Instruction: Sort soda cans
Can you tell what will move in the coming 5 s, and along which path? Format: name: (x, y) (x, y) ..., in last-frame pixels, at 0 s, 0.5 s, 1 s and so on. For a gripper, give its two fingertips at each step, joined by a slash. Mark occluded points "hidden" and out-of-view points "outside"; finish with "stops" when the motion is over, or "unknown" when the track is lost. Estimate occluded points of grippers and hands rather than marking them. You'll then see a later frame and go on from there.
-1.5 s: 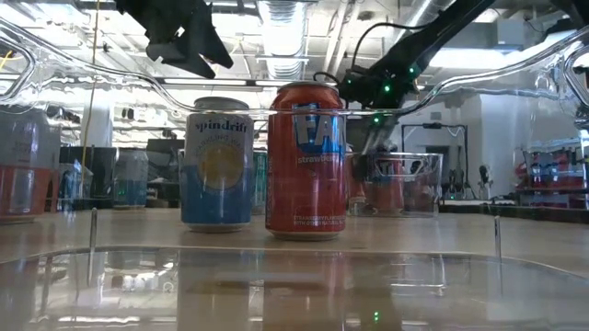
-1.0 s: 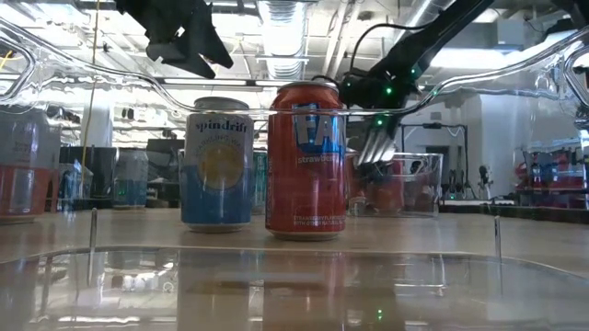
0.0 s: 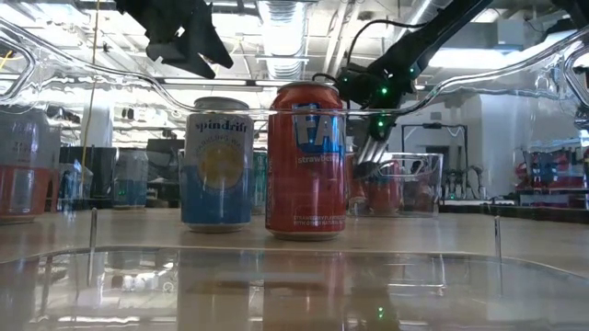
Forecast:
robot's left gripper: (215, 75)/(231, 64) (214, 76)/(230, 65) (215, 76)/(230, 65) (215, 76)/(231, 66) (215, 76)/(231, 66) (214, 76)/(230, 66) (214, 77)/(230, 66) (214, 78)/(229, 68) (215, 76)/(231, 66) (222, 69)/(236, 58) (239, 47)/(251, 34)
robot's right gripper: (354, 182)/(354, 182) (347, 148)/(347, 147) (352, 146)/(352, 146) (348, 144)/(348, 144) (347, 157)/(347, 157) (351, 146)/(351, 146) (366, 150)/(366, 150) (404, 115)/(404, 115) (495, 72)/(494, 78) outside outside

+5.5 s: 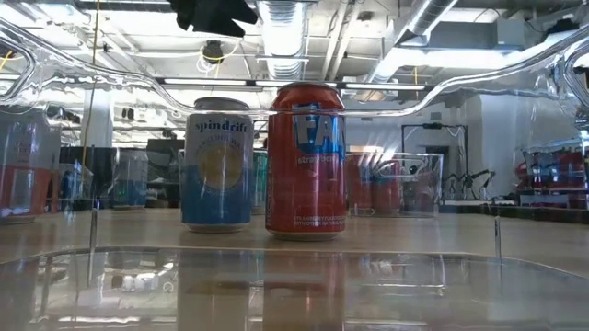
robot's right gripper: outside outside outside outside outside outside (572, 152)/(546, 151) (437, 164)/(442, 165) (425, 107)/(434, 121) (456, 97)/(469, 111) (471, 128)/(478, 135)

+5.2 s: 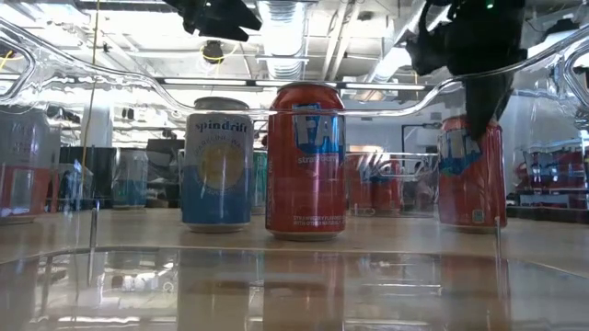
red Fanta strawberry can: (471, 173) (464, 150) (431, 113) (384, 101) (374, 158) (364, 180) stops
robot's left gripper: (247, 38)/(258, 27) (247, 38)/(258, 27) (247, 38)/(259, 27) (246, 41)/(257, 31) (244, 46)/(254, 37) stops
robot's right gripper: (475, 141)/(484, 146) (463, 140)/(469, 146) (429, 62)/(434, 76) (381, 74)/(394, 78) (368, 136)/(382, 138) (354, 163)/(368, 162) (355, 163)/(369, 162) (347, 160)/(365, 160) (349, 139)/(367, 140) (394, 140)/(411, 139) (392, 164)/(402, 165)

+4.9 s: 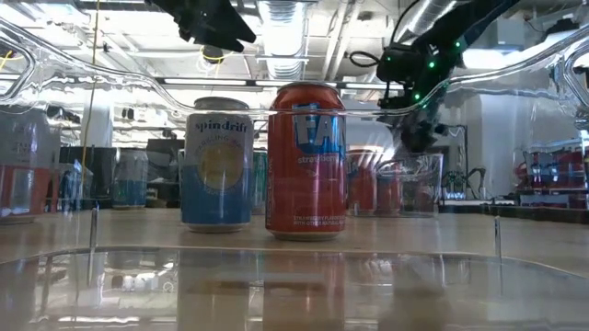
red Fanta strawberry can: (306, 161) (306, 161) (306, 161) (306, 161) (306, 161) (306, 161) (306, 161) (307, 161) (313, 162) (329, 149) (361, 114)
robot's right gripper: (394, 164)/(406, 165) (394, 166)/(404, 167) (396, 167)/(406, 168) (394, 128)/(403, 132) (372, 60)/(372, 73) (345, 55)/(337, 82) (322, 84)/(312, 117) (314, 105)/(308, 136) (297, 111)/(295, 135) (324, 79)/(321, 102) (359, 23)/(362, 45)

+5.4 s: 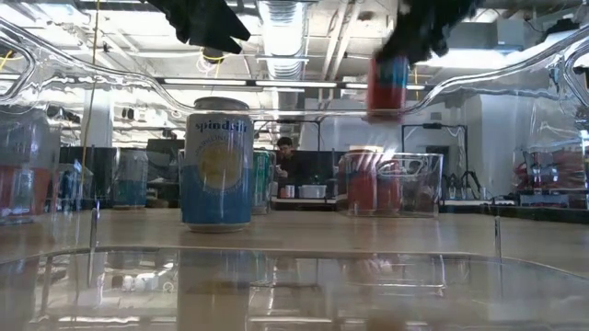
red Fanta strawberry can: (387, 85) (404, 148) (405, 177) (403, 182) (404, 182) (406, 181) (409, 181) stops
robot's left gripper: (240, 50)/(247, 37) (239, 51)/(247, 38) (239, 50)/(247, 38) (239, 52)/(247, 40) (220, 74)/(227, 66) (207, 78)/(216, 72) stops
robot's right gripper: (375, 58)/(386, 67) (389, 114)/(402, 121) (388, 149)/(401, 153) (377, 161)/(391, 165) (376, 136)/(393, 143) (375, 133)/(393, 141) (383, 124)/(401, 134) (410, 134)/(427, 139) (415, 138)/(432, 142) stops

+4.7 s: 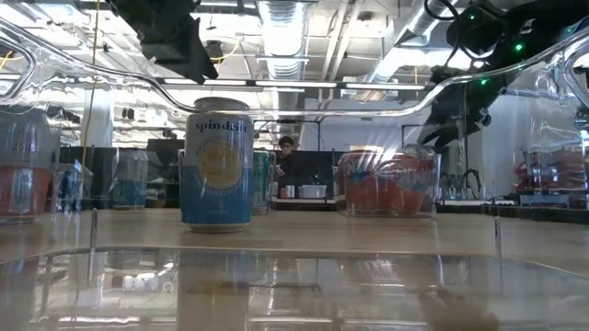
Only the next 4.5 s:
robot's right gripper: (417, 141)/(436, 144) (410, 126)/(427, 137) (408, 122)/(431, 141) (414, 102)/(440, 121) (408, 134)/(438, 143) (392, 160)/(425, 164) (395, 162)/(416, 165) (389, 129)/(406, 135) (397, 160)/(414, 166) (381, 142)/(402, 151)

